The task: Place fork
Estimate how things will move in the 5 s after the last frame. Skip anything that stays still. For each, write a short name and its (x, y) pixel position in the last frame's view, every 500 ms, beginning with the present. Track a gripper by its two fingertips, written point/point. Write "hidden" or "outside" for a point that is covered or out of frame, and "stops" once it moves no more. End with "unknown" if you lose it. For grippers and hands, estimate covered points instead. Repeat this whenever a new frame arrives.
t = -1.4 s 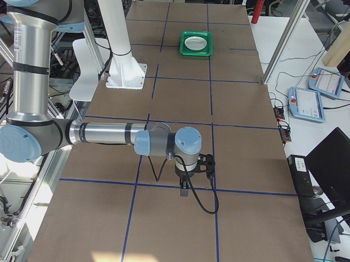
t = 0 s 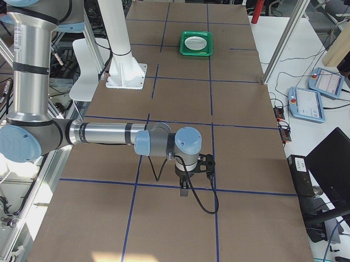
pale plastic fork: (195, 43) (195, 43) (195, 43) (195, 43) (195, 43) (195, 43) (195, 43) (195, 43) (194, 41) (197, 33) (197, 32)
right gripper: outside outside (197, 30)/(197, 28) (195, 35)/(195, 33) (194, 41)/(194, 39) (193, 44)/(193, 42) (193, 44)/(193, 42) (193, 43)/(193, 42) (193, 42)/(193, 40) (196, 33)/(196, 32) (196, 33)/(196, 32)

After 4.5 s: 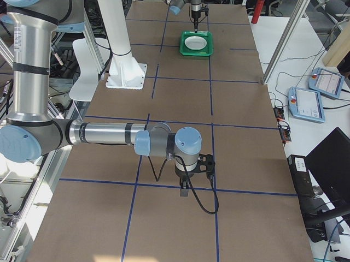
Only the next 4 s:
right gripper: (196, 33)/(196, 32) (196, 33)/(196, 32) (196, 32)/(196, 31) (196, 33)/(196, 32) (195, 34)/(195, 32) (196, 22)/(196, 20) outside outside outside

